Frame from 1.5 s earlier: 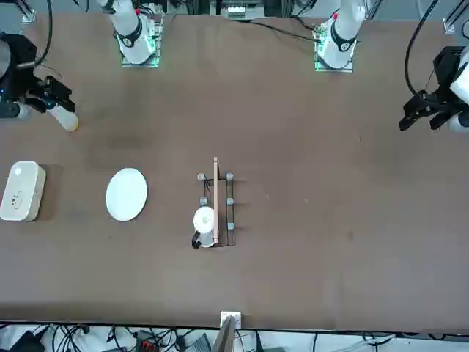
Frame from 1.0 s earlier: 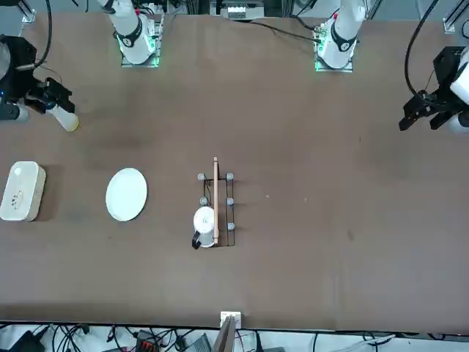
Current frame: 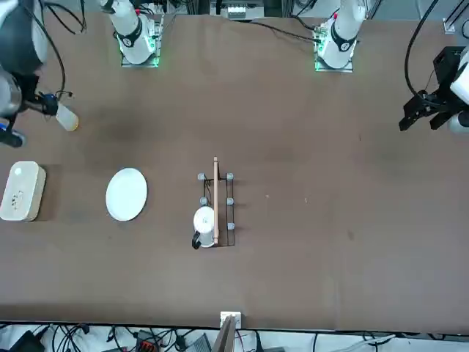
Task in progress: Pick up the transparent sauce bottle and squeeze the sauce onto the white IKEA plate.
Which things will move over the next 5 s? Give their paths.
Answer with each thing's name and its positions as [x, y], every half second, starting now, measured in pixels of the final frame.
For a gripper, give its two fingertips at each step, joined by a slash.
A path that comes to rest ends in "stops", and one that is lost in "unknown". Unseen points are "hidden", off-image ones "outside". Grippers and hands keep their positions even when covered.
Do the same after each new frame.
transparent sauce bottle with blue cap: [61, 114] [61, 114] [61, 114] [61, 114] [61, 114] [61, 114] [61, 114] [61, 113] [60, 115] [63, 126] [72, 146]
left gripper: [48, 114]/[56, 101] [50, 121]/[61, 106] [51, 127]/[66, 110] [57, 126]/[74, 108] [56, 122]/[73, 104] [53, 121]/[68, 103] [51, 119]/[66, 101] [49, 116]/[63, 100] [49, 117]/[62, 105] [53, 129]/[65, 115] [63, 150]/[72, 135]

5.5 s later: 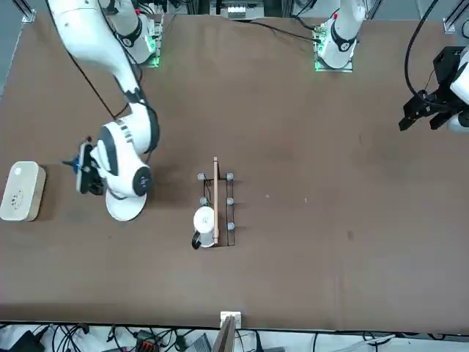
transparent sauce bottle with blue cap: [96, 164] [124, 178] [139, 179] [145, 181] [151, 182] [156, 181] [156, 180] [156, 182] [152, 184] [147, 186] [140, 187]
left gripper: [89, 171]/[95, 155] [121, 186]/[123, 170] [139, 188]/[136, 171] [145, 189]/[142, 172] [152, 191]/[147, 174] [156, 190]/[152, 173] [158, 189]/[154, 172] [157, 190]/[154, 173] [153, 193]/[149, 176] [148, 195]/[144, 179] [142, 196]/[137, 180]

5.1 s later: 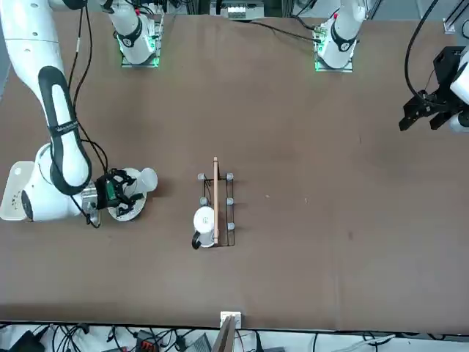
transparent sauce bottle with blue cap: [138, 187] [134, 182] [130, 180] [131, 175] [133, 169] [140, 167] [145, 172] [145, 181] [139, 186] stops
left gripper: [141, 196]/[135, 180] [137, 191]/[130, 175] [133, 188]/[125, 172] [134, 183]/[126, 167] [136, 177]/[128, 162] [143, 176]/[136, 160] [148, 182]/[141, 165] [146, 191]/[140, 174] [141, 195]/[135, 178] [137, 193]/[131, 175] [136, 192]/[132, 175]

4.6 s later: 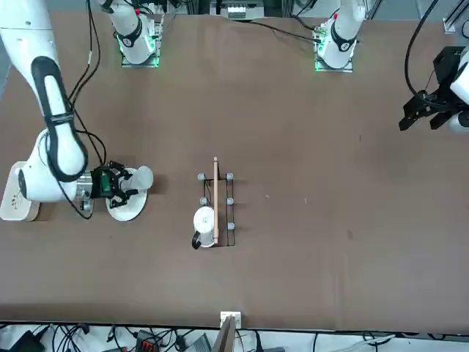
transparent sauce bottle with blue cap: [135, 183] [136, 183] [138, 183] [136, 182] [132, 179] [122, 175] [109, 170] [92, 162] [72, 151] [51, 140] [49, 126]
left gripper: [136, 192]/[130, 175] [136, 192]/[132, 175] [136, 193]/[133, 176] [135, 192]/[132, 175] [130, 188]/[128, 171] [120, 184]/[119, 166] [104, 179]/[106, 162] [86, 170]/[91, 153] [65, 157]/[72, 141] [43, 144]/[54, 129] [41, 130]/[53, 116]

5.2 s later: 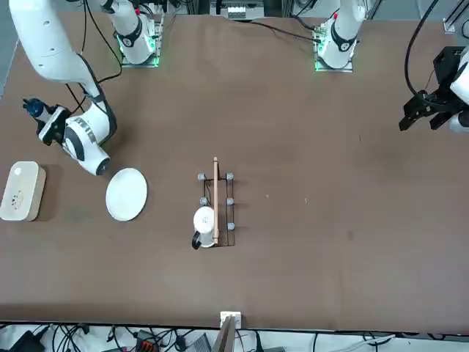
left gripper: [40, 122]/[52, 109] [45, 121]/[58, 108] [44, 122]/[56, 109] [45, 122]/[58, 109] [43, 123]/[58, 106] [43, 124]/[60, 104] [47, 126]/[62, 106] [53, 136]/[71, 118] [62, 158]/[82, 142] [73, 175]/[86, 157] [83, 171]/[82, 151]

